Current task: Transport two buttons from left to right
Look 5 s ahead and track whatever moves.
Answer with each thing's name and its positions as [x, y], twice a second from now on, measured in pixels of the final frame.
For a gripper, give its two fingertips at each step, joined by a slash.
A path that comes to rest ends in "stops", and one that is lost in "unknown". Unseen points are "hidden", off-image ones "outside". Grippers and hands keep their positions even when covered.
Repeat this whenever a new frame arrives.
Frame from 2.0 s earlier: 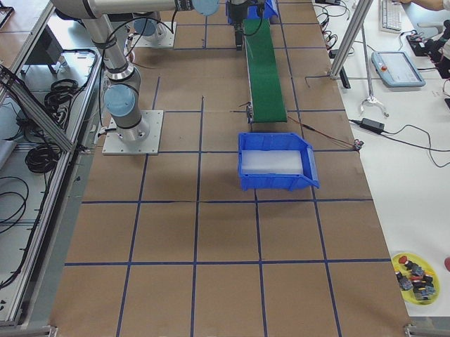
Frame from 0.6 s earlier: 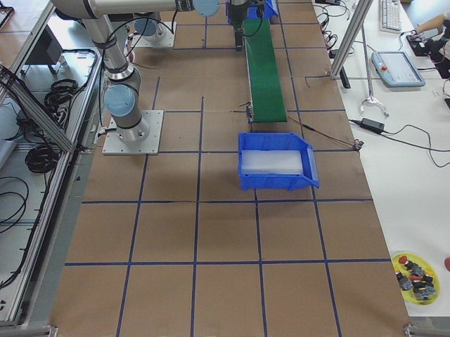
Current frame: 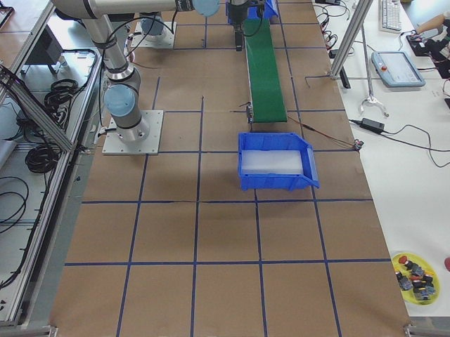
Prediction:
robot's left gripper: outside outside outside outside outside/[234, 1] [236, 1]/[236, 7] [235, 6]/[235, 12] [233, 6]/[233, 12] [234, 7]/[235, 10] outside/[238, 2] outside

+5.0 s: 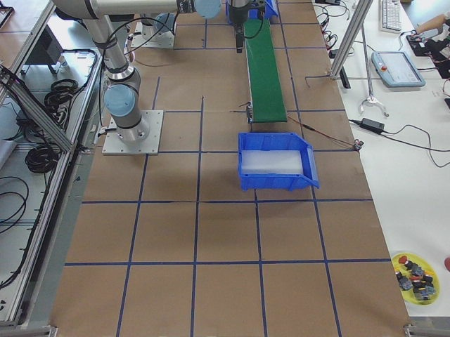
yellow-capped push button: hidden hidden hidden hidden hidden [259, 26] [259, 28] [259, 30] [259, 33] [260, 35] [260, 38]
robot's left gripper: outside outside outside [256, 10]/[257, 14] [255, 24]/[256, 28] [253, 26]/[254, 30] [255, 17]/[258, 26] outside/[262, 5] outside outside outside

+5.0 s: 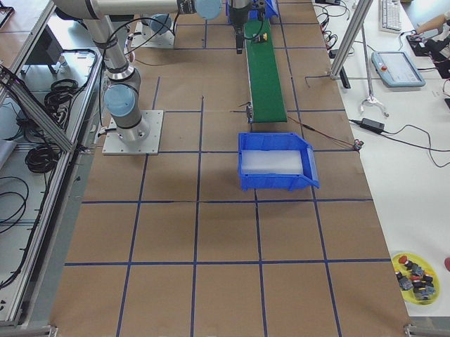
yellow-capped push button: [260, 38] [260, 40] [260, 43] [261, 45] [261, 47] [262, 50] [262, 52] [262, 54] [262, 57] [263, 59] [263, 62]
robot's left gripper: outside outside [253, 1]/[254, 8] [253, 4]/[254, 11] [253, 7]/[254, 11] outside/[254, 0] outside outside outside outside/[255, 3] [254, 6]/[255, 10]
robot's right gripper: [239, 39]/[239, 53] [239, 40]/[239, 54] [239, 41]/[240, 55] [239, 40]/[240, 54] [239, 40]/[240, 54] [239, 41]/[240, 55] [239, 42]/[240, 55] [239, 42]/[240, 56] [240, 43]/[240, 56] [246, 42]/[246, 56] [247, 44]/[247, 58]

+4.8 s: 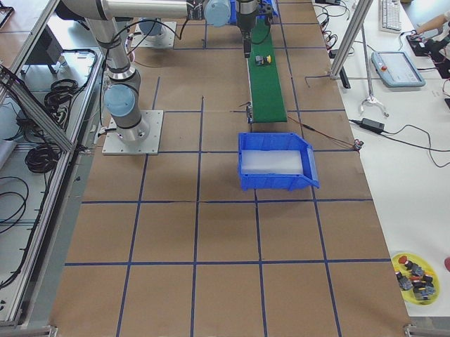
yellow-capped push button: [263, 60] [264, 63] [264, 65] [264, 68] [265, 70] [265, 73] [265, 76] [266, 79] [266, 82] [266, 85] [269, 92]
robot's left gripper: [254, 2]/[255, 6] [254, 11]/[255, 15] [255, 21]/[256, 24] [258, 19]/[259, 25] [260, 5]/[261, 13] outside/[254, 1] outside stops
robot's right gripper: [247, 44]/[247, 58] [247, 45]/[247, 59] [247, 45]/[248, 59] [247, 46]/[247, 60] [247, 48]/[247, 61] [248, 52]/[249, 66] [255, 61]/[255, 75] [263, 67]/[264, 81] [268, 69]/[268, 83] [268, 77]/[268, 91] [264, 83]/[264, 93]

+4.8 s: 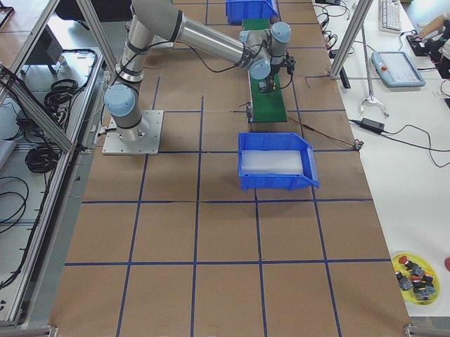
yellow-capped push button: [266, 86] [272, 98] [277, 109] [282, 121] [275, 140] [267, 152] [261, 157] [255, 162] stops
red-capped push button: hidden hidden hidden hidden [260, 48] [260, 50] [261, 52] [262, 55] [262, 58] [262, 60] hidden
robot's right gripper: [267, 80]/[267, 93] [265, 86]/[265, 92] [275, 89]/[275, 95] [280, 121]/[281, 128] [272, 144]/[274, 152] [260, 156]/[261, 164] [254, 160]/[256, 168] [252, 161]/[253, 168] [254, 157]/[256, 170] [259, 153]/[261, 169] [280, 137]/[285, 154]

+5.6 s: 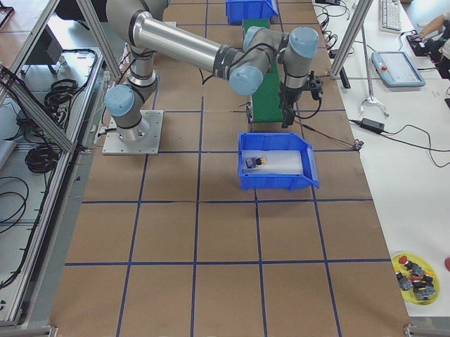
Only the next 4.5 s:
red-capped push button: hidden hidden [264, 74] [265, 77] [265, 81] [265, 84] [266, 87] [266, 90] [267, 93] [267, 97]
robot's right gripper: [279, 97]/[281, 115] [265, 63]/[265, 78] [260, 63]/[260, 77] [260, 67]/[259, 83] [263, 73]/[262, 88] [263, 75]/[262, 90] [262, 74]/[262, 89] [265, 79]/[265, 94] [266, 84]/[266, 98] [266, 96]/[266, 102]

